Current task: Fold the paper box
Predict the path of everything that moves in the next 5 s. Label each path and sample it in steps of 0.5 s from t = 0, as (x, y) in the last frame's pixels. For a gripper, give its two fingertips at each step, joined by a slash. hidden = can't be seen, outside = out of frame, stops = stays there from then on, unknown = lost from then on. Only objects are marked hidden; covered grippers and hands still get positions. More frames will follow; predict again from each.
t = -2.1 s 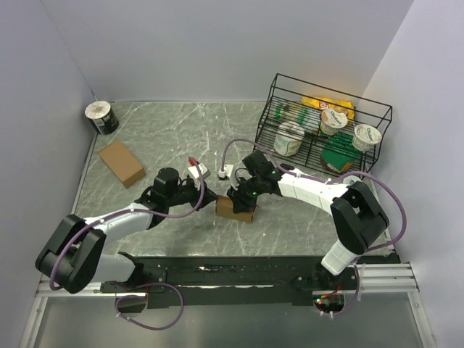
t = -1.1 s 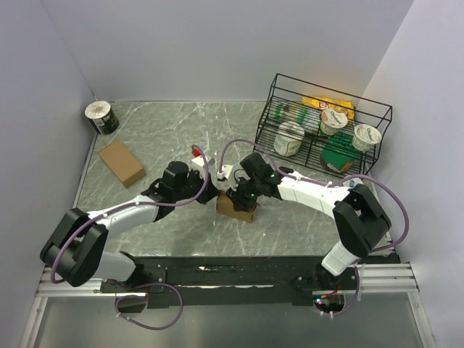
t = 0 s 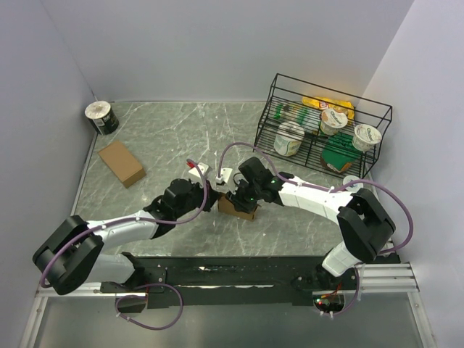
brown paper box: (237, 207) (237, 207) (237, 208) (237, 208) (239, 209) (244, 211) (246, 212) stops
robot's left gripper: (220, 195)/(220, 195) (220, 196)/(220, 196) (219, 197)/(219, 197) (219, 198)/(219, 198) (220, 199)/(220, 199) (229, 201)/(229, 201) stops
robot's right gripper: (236, 209)/(238, 203) (236, 209)/(238, 203) (236, 209)/(238, 203) (236, 209)/(238, 203) (237, 210)/(241, 200) (240, 207)/(254, 189) (265, 210)/(279, 202) (263, 214)/(272, 207) (264, 211)/(268, 208) stops

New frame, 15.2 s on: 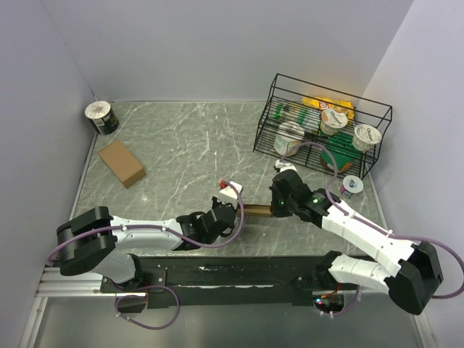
robot's left gripper: (233, 207)/(233, 207) (236, 208)/(236, 208) (237, 210)/(237, 210) (238, 210)/(238, 210) (236, 216)/(236, 216) (228, 222)/(228, 222) (214, 214)/(233, 227) (195, 201)/(214, 207) (195, 201)/(212, 206) (196, 204)/(213, 209) (199, 203)/(215, 208)
robot's right gripper: (271, 209)/(271, 209) (273, 209)/(273, 209) (275, 211)/(275, 211) (275, 211)/(275, 211) (280, 208)/(280, 208) (268, 206)/(283, 203) (256, 214)/(276, 203) (242, 229)/(255, 208) (247, 227)/(253, 212) (253, 220)/(255, 216) (250, 219)/(251, 216)

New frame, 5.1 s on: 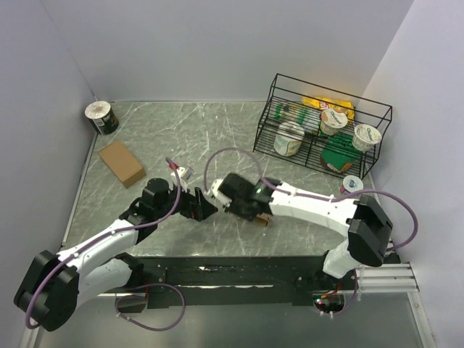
robot's left gripper: (201, 201)/(216, 208) (208, 201)/(221, 210) (223, 189)/(233, 199) (233, 188)/(238, 193) (235, 186)/(238, 189) (237, 184)/(240, 186) (237, 187)/(243, 195) (231, 190)/(238, 199) (228, 190)/(235, 198) (228, 187)/(235, 195) (230, 186)/(235, 192)
robot's right gripper: (247, 214)/(248, 211) (245, 215)/(246, 213) (250, 204)/(251, 202) (251, 201)/(253, 200) (252, 200)/(253, 198) (253, 199)/(254, 197) (253, 199)/(254, 198) (247, 205)/(257, 190) (258, 197)/(272, 187) (273, 212)/(279, 210) (271, 210)/(276, 209)

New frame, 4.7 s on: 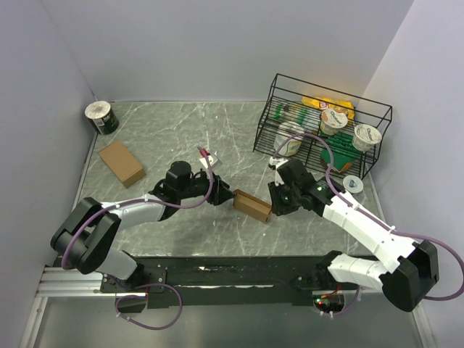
robot's left gripper: (229, 187)/(235, 194) (232, 186)/(236, 191) (233, 189)/(236, 193) (232, 187)/(237, 193) (236, 188)/(238, 191) (239, 189)/(240, 190) (239, 190)/(239, 190) (237, 195)/(237, 195) (236, 198)/(236, 198) stops

